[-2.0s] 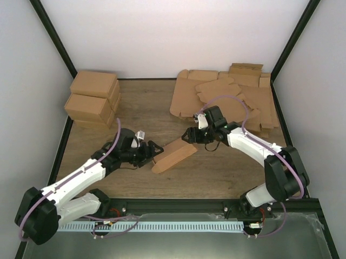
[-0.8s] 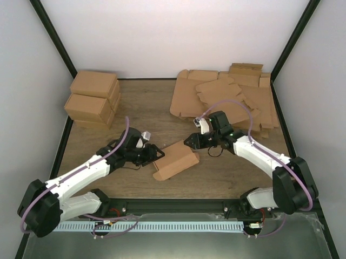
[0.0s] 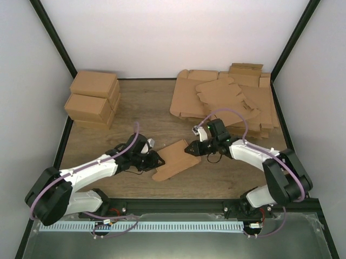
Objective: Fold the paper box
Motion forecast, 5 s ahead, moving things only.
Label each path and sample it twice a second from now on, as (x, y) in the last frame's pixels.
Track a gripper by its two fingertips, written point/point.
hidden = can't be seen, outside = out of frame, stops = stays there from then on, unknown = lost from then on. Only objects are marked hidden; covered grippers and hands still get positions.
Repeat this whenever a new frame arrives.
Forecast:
robot's left gripper: (160, 164)/(164, 163) (161, 148)/(169, 149) (149, 147)/(158, 147) (140, 145)/(149, 143) (143, 143)/(152, 141) (142, 153)/(152, 152) (145, 159)/(157, 157) (151, 170)/(162, 168) (153, 169)/(162, 166) (153, 153)/(161, 149) (159, 137)/(167, 134)
robot's right gripper: (185, 150)/(187, 150) (180, 134)/(191, 128) (176, 120)/(186, 111) (165, 112)/(176, 104) (166, 110)/(177, 99) (175, 121)/(187, 110) (178, 119)/(193, 112) (183, 129)/(198, 125) (186, 144)/(199, 143) (183, 157)/(194, 159) (181, 163)/(192, 166)

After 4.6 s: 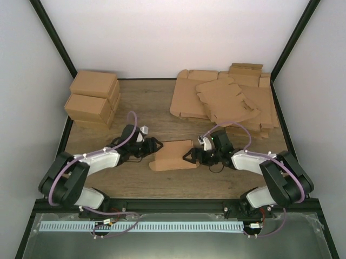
brown cardboard box: (174, 155) (173, 153) (173, 153) (173, 153) (173, 153) (173, 153) (175, 147) (178, 139) (181, 140) (179, 144) (176, 146)
robot's left gripper: (155, 149)/(163, 145) (156, 134)/(165, 131) (143, 133)/(157, 131) (144, 151)/(157, 148) (145, 153)/(158, 149) (144, 153)/(157, 149) (149, 153)/(160, 150) (164, 156)/(171, 154) (172, 150)/(178, 149) (171, 156)/(178, 155) (166, 160)/(173, 159)
robot's right gripper: (183, 158)/(194, 160) (181, 163)/(194, 166) (189, 141)/(203, 143) (182, 144)/(191, 145) (181, 144)/(187, 144) (181, 144)/(184, 144) (184, 140)/(186, 141) (184, 140)/(187, 141) (181, 137)/(185, 138) (177, 143)/(182, 142) (178, 145)/(184, 144)

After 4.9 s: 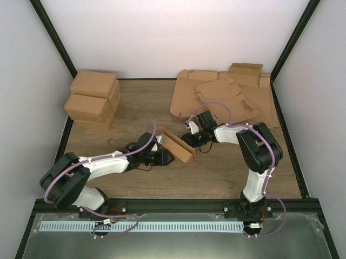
robot's left gripper: (166, 159)/(174, 159) (165, 161)/(172, 160) (165, 161)/(172, 161) (165, 161)/(172, 161) (165, 161)/(172, 161) (164, 161)/(172, 160) (165, 160)/(172, 160) (163, 152)/(172, 152) (146, 132)/(158, 132) (149, 125)/(163, 132) (153, 125)/(161, 131)
robot's right gripper: (178, 145)/(183, 145) (183, 138)/(190, 137) (187, 128)/(199, 127) (196, 115)/(214, 113) (188, 137)/(203, 130) (186, 156)/(201, 149) (179, 159)/(193, 149) (182, 154)/(190, 148) stops

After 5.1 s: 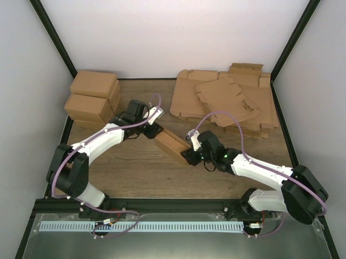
robot's left gripper: (157, 125)/(162, 129) (159, 130)/(160, 131) (162, 131)/(162, 131) (159, 131)/(159, 131) (159, 126)/(164, 130) (164, 127)/(164, 127) stops
robot's right gripper: (181, 154)/(189, 148) (181, 154)/(189, 148) (178, 155)/(190, 147) (182, 151)/(189, 147) (181, 152)/(189, 148) (181, 152)/(189, 148) (178, 153)/(192, 145) (176, 153)/(193, 142) (182, 154)/(193, 146) stops

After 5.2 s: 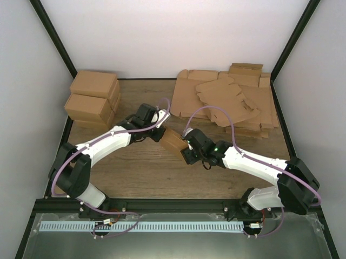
robot's right gripper: (183, 153)/(194, 146) (183, 154)/(194, 147) (182, 151)/(197, 143) (181, 151)/(196, 143) (183, 149)/(199, 144) (190, 146)/(199, 146) (196, 143)/(207, 143) (197, 143)/(205, 143) (197, 146)/(198, 146) (196, 145)/(197, 146) (198, 147)/(199, 147)

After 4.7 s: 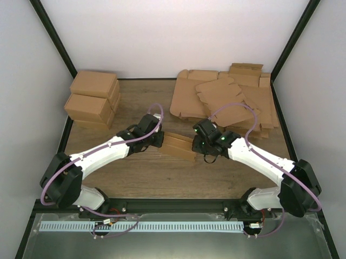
robot's left gripper: (160, 135)/(160, 135) (161, 136)/(162, 136) (161, 136)/(161, 136) (161, 136)/(161, 136) (161, 138)/(161, 138) (161, 139)/(161, 139) (160, 140)/(161, 140) (160, 141)/(160, 141) (160, 141)/(161, 141) (161, 142)/(161, 142) (157, 144)/(162, 145)

